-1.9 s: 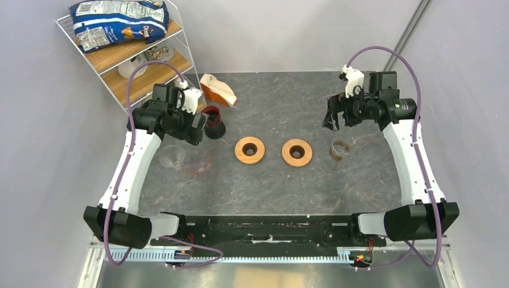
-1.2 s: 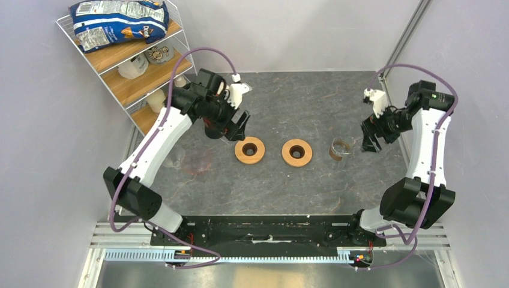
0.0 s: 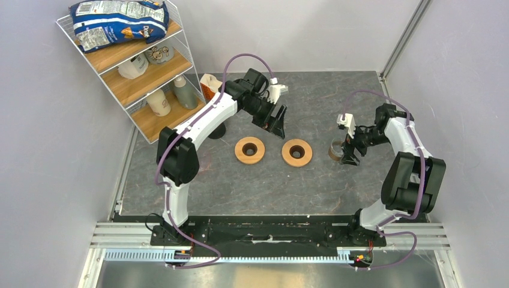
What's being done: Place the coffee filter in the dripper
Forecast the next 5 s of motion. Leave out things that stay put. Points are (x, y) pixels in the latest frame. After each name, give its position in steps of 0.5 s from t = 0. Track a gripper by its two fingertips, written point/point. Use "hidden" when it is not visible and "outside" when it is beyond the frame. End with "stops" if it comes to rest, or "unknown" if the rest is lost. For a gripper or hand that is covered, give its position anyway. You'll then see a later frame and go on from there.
small glass carafe: (339, 150) (335, 153) (322, 157) (305, 161) (286, 164) (283, 164) (280, 164) stops
wooden ring dripper holder: (297, 153) (297, 153) (297, 153) (289, 151) stops
robot's left gripper: (272, 131)/(284, 137) (268, 131)/(280, 137) (257, 122)/(270, 126) (250, 121)/(263, 124) (248, 122)/(261, 124) (245, 123)/(258, 125) (257, 125)/(269, 128) (264, 137)/(275, 139) (270, 140)/(278, 141) (279, 138)/(283, 138) (276, 144)/(282, 143)
robot's right gripper: (339, 162)/(343, 145) (332, 164)/(334, 148) (317, 168)/(317, 152) (300, 174)/(299, 157) (283, 177)/(281, 159) (278, 176)/(277, 157) (285, 157)/(290, 140) (295, 142)/(307, 138) (302, 139)/(315, 139) (307, 139)/(320, 139) (309, 139)/(322, 140)

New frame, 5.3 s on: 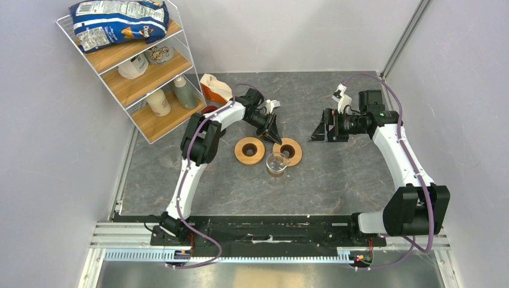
wooden ring dripper holder: (287, 152) (288, 123) (274, 116) (274, 138) (275, 151) (276, 155) (277, 156) (276, 159) stops
robot's left gripper: (280, 144)/(281, 144) (282, 117)/(282, 117) (261, 106)/(261, 106) (261, 142)/(261, 142) (265, 142)/(265, 142) (266, 147)/(266, 147) (266, 148)/(266, 148) (266, 150)/(266, 150) (263, 156)/(265, 153) (251, 161)/(256, 157) (254, 164)/(258, 162)
robot's right gripper: (309, 140)/(322, 140) (309, 135)/(322, 135) (313, 114)/(325, 110) (308, 135)/(317, 135) (308, 139)/(316, 140) (308, 139)/(317, 140) (308, 139)/(317, 140) (308, 139)/(317, 140) (308, 140)/(318, 141) (306, 144)/(317, 146) (303, 149)/(315, 150)

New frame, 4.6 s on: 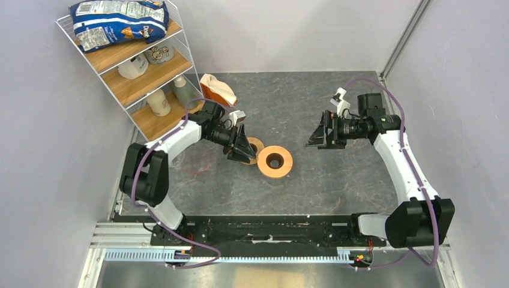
robot's left gripper: (251, 162)/(256, 157) (254, 164)/(258, 162) (260, 164)/(261, 163) (262, 164)/(263, 163) (260, 167)/(264, 163) (243, 162)/(252, 156) (209, 139)/(221, 142) (172, 150)/(185, 151) (175, 152)/(183, 153) (161, 155)/(170, 154) (159, 156)/(167, 156)

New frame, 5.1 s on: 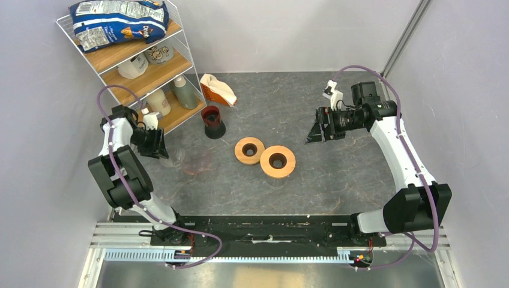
clear glass dripper: (173, 157) (176, 158) (170, 142) (205, 115) (244, 135) (277, 152) stops
robot's left gripper: (160, 157)/(167, 157) (166, 159)/(166, 159) (152, 146)/(152, 146) (209, 113)/(209, 113) (266, 143)/(266, 143) (269, 147)/(269, 147) (270, 148)/(270, 148) (267, 147)/(273, 151) (249, 140)/(257, 142) (259, 148)/(265, 150) (263, 150)/(268, 151)
robot's right gripper: (305, 142)/(317, 139) (305, 142)/(318, 140) (305, 140)/(317, 138) (311, 132)/(327, 127) (317, 135)/(334, 129) (317, 140)/(334, 135) (316, 141)/(333, 136) (316, 141)/(333, 136) (303, 149)/(315, 147) (293, 151)/(300, 150) (289, 151)/(294, 150)

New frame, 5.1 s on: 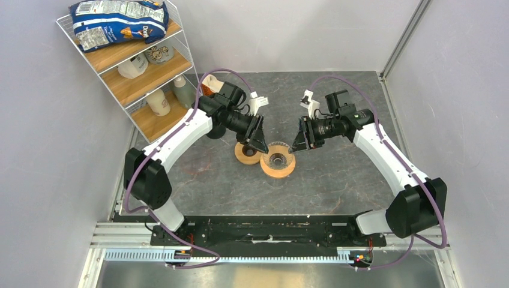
robot's left gripper: (264, 151)/(268, 152) (266, 154)/(268, 155) (267, 155)/(269, 155) (267, 155)/(269, 155) (266, 155)/(268, 155) (267, 156)/(269, 156) (266, 155)/(269, 155) (261, 144)/(268, 145) (231, 89)/(241, 94) (227, 80)/(229, 87) (228, 85)/(227, 90)
robot's right gripper: (289, 151)/(294, 150) (289, 152)/(292, 151) (288, 153)/(290, 152) (286, 152)/(288, 152) (285, 151)/(287, 151) (285, 152)/(287, 151) (284, 151)/(288, 150) (283, 148)/(292, 145) (286, 133)/(298, 126) (293, 132)/(306, 124) (296, 131)/(309, 124)

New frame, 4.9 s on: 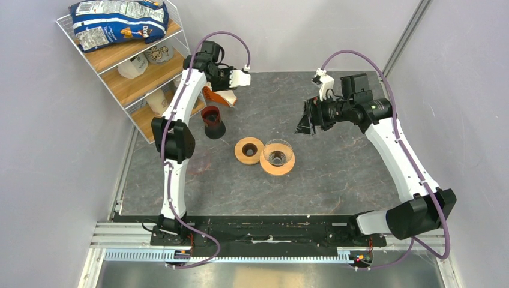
paper coffee filter: (220, 88) (220, 88) (220, 88) (220, 88) (220, 88) (221, 87) (223, 79) (243, 83) (274, 95) (283, 103) (282, 110)
robot's left gripper: (228, 84)/(228, 89) (228, 88)/(228, 93) (228, 89)/(227, 93) (227, 91)/(227, 94) (226, 92)/(226, 92) (225, 84)/(225, 84) (233, 62)/(233, 62) (267, 93)/(267, 93) (274, 98)/(274, 98) (276, 102)/(276, 102) (280, 108)/(280, 108)
robot's right gripper: (295, 130)/(308, 124) (299, 130)/(313, 125) (300, 130)/(313, 125) (300, 129)/(313, 125) (300, 129)/(314, 126) (299, 128)/(312, 125) (299, 112)/(314, 103) (286, 102)/(300, 80) (293, 121)/(304, 95) (289, 117)/(300, 93) (280, 113)/(284, 101)

